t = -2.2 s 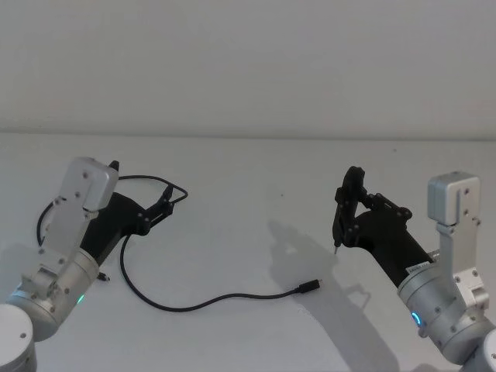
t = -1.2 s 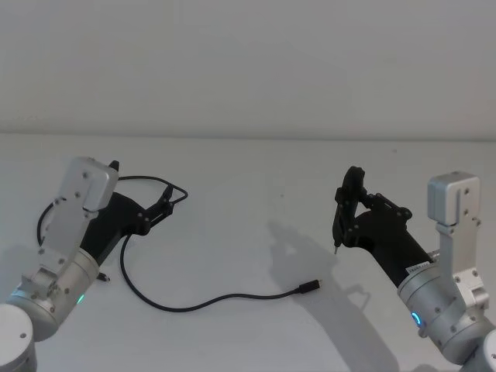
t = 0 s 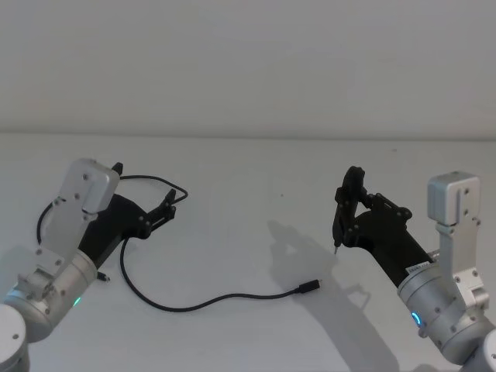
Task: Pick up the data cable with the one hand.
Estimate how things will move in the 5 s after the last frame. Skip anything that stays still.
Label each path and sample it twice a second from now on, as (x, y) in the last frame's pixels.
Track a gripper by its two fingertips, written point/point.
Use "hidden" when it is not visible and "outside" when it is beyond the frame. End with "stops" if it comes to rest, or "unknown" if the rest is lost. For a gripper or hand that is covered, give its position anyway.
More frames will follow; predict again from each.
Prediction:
robot's left gripper: (122, 163)/(172, 190) (131, 173)/(175, 208) (140, 189)/(173, 234) (155, 215)/(177, 263) (173, 227)/(193, 275) (193, 236)/(212, 282) (204, 244)/(223, 289) (215, 250)/(233, 295) (219, 255)/(238, 300) (224, 263)/(237, 295) (225, 266)/(236, 293)

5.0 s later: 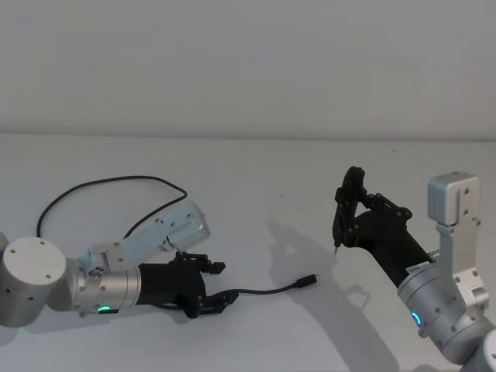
black data cable: (146, 246) (146, 245) (145, 244) (144, 242) (142, 239) (142, 238) (141, 228) (141, 222) (142, 218) (142, 214) (143, 213)
black voltage tester pen: (347, 206) (347, 206) (347, 206) (347, 206) (347, 206) (349, 200) (358, 174) (360, 165) (359, 162) (359, 159) (355, 163)
robot's left gripper: (225, 266)/(236, 293) (225, 269)/(234, 291) (225, 271)/(233, 289) (226, 273)/(231, 286) (226, 278)/(227, 281) (226, 277)/(227, 281) (225, 265)/(226, 268) (225, 240)/(226, 244) (225, 231)/(226, 235) stops
robot's right gripper: (340, 188)/(354, 184) (340, 188)/(354, 184) (340, 188)/(354, 184) (340, 188)/(354, 184) (340, 188)/(354, 184) (341, 184)/(356, 180) (353, 156)/(367, 153) (368, 142)/(382, 141) (372, 134)/(384, 134) (364, 133)/(375, 135) (356, 142)/(366, 144)

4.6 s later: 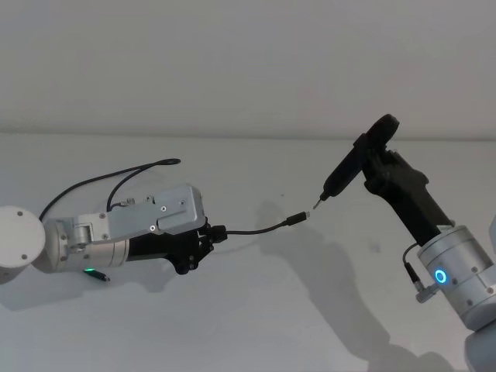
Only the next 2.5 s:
black voltage tester pen: (359, 158) (354, 165) (349, 170) (348, 170) (350, 168) (350, 167)
robot's right gripper: (362, 135)/(373, 136) (355, 143)/(366, 145) (352, 148)/(362, 150) stops

